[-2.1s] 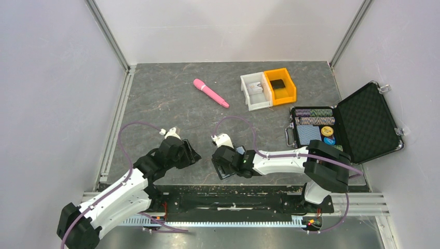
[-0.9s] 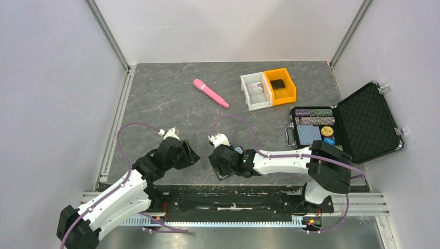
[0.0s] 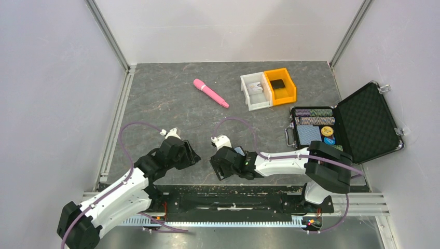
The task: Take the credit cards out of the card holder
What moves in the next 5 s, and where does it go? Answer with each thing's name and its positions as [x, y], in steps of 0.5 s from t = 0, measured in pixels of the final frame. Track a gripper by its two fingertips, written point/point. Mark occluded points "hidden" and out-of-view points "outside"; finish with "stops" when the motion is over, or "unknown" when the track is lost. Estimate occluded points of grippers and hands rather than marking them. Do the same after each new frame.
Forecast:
robot's left gripper: [192, 161]/[199, 158] [203, 162]/[208, 160] [207, 162]/[212, 160] [208, 161]/[213, 160] [210, 160]/[215, 158] [212, 160]/[217, 158] [206, 159]/[211, 157] [203, 160]/[208, 158] [203, 160]/[208, 158] [203, 160]/[208, 158] [206, 161]/[211, 159]
robot's right gripper: [219, 169]/[228, 164] [220, 168]/[228, 164] [220, 168]/[228, 164] [223, 168]/[229, 165] [224, 167]/[231, 164] [226, 166]/[230, 164] [222, 167]/[232, 162] [222, 167]/[231, 161] [227, 163]/[228, 162] stops

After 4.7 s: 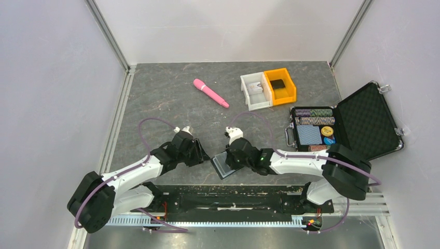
robot's left gripper: [204, 160]/[209, 158] [210, 164]/[213, 163] [215, 162]/[218, 162] [225, 159]/[228, 158] [224, 159]/[228, 158] [220, 160]/[225, 159] [222, 160]/[227, 159] [225, 160]/[229, 159] [226, 162]/[230, 160] [229, 161]/[229, 161] [226, 162]/[226, 162]
robot's right gripper: [226, 161]/[226, 161] [226, 163]/[226, 163] [225, 164]/[225, 164] [231, 157]/[237, 156] [235, 157]/[238, 155] [236, 161]/[238, 160] [237, 163]/[239, 162] stops

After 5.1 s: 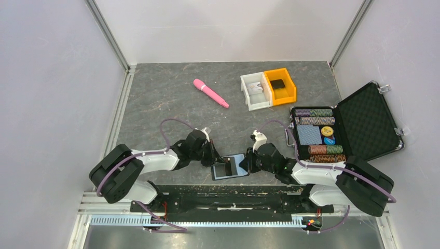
black credit card: [230, 166] [228, 158] [225, 149] [227, 148] [225, 155] [224, 166] [224, 167] [229, 154] [239, 126] [239, 121] [235, 120]
robot's left gripper: [225, 162]/[225, 162] [216, 156]/[216, 156] [220, 146]/[220, 146] [222, 144]/[223, 144] [220, 149]/[226, 148] [220, 156]/[223, 157] [220, 160]/[220, 160] [224, 148]/[224, 148] [236, 118]/[236, 118] [228, 116]/[228, 116] [225, 117]/[225, 117]
robot's right gripper: [240, 164]/[241, 164] [240, 163]/[242, 162] [233, 155]/[239, 152] [234, 154]/[234, 154] [229, 159]/[229, 159] [232, 168]/[232, 168] [232, 169]/[232, 169] [241, 146]/[251, 139] [254, 131]/[268, 126] [245, 122]/[254, 118] [243, 124]/[245, 123]

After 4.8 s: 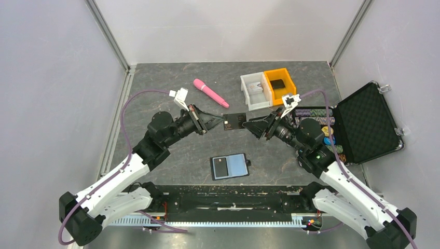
black credit card: [234, 121] [236, 120] [260, 83] [282, 71] [278, 80] [277, 80] [276, 80] [278, 84] [278, 84] hidden [278, 84]
robot's left gripper: [225, 117]/[225, 117] [224, 117]/[225, 117] [209, 128]/[222, 127] [189, 131]/[206, 133] [186, 131]/[204, 134] [186, 131]/[204, 134] [186, 131]/[204, 134] [186, 131]/[204, 134] [190, 135]/[207, 137] [184, 138]/[202, 138] [204, 157]/[209, 157]
robot's right gripper: [244, 123]/[249, 120] [246, 122]/[246, 122] [268, 87]/[268, 87] [288, 72]/[288, 72] [284, 79]/[284, 79] [282, 80]/[282, 80] [281, 80]/[281, 80] [282, 76]/[286, 76] [282, 70]/[287, 71] [250, 105]/[257, 104] [231, 158]/[234, 157]

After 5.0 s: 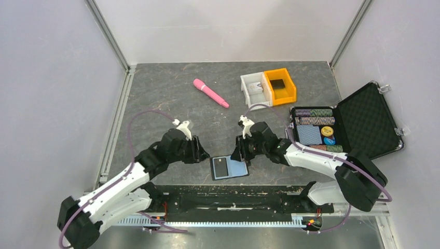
robot's left gripper: [203, 155]/[209, 155] [214, 164]/[214, 164] [214, 167]/[214, 167] stops
robot's right gripper: [232, 157]/[235, 156] [228, 164]/[230, 163] [227, 165]/[230, 164] [228, 168]/[231, 167] [228, 168]/[230, 167] [228, 169]/[229, 168] [227, 170]/[228, 169] [227, 170]/[229, 169] [228, 169]/[230, 169] [230, 168]/[230, 168] [231, 167]/[232, 167]

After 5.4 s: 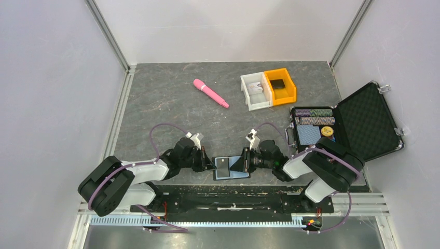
black credit card: [223, 167] [223, 167] [223, 167] [224, 167] [226, 167] [228, 167] [233, 165] stops
robot's left gripper: [216, 168]/[216, 168] [216, 168]/[216, 168] [216, 168]/[216, 168] [216, 168]/[216, 168] [216, 168]/[216, 168] [216, 168]/[216, 168] [216, 167]/[216, 167] [212, 165]/[218, 164] [220, 165]/[221, 165] [228, 165]/[228, 165] [230, 165]/[230, 165]
robot's right gripper: [230, 168]/[231, 168] [230, 169]/[231, 169] [229, 169]/[229, 169] [228, 170]/[229, 170] [229, 170]/[229, 170] [233, 169]/[233, 169] [240, 167]/[240, 167] [243, 163]/[243, 163] [240, 160]/[242, 160] [239, 161]/[242, 161] [237, 163]/[239, 163]

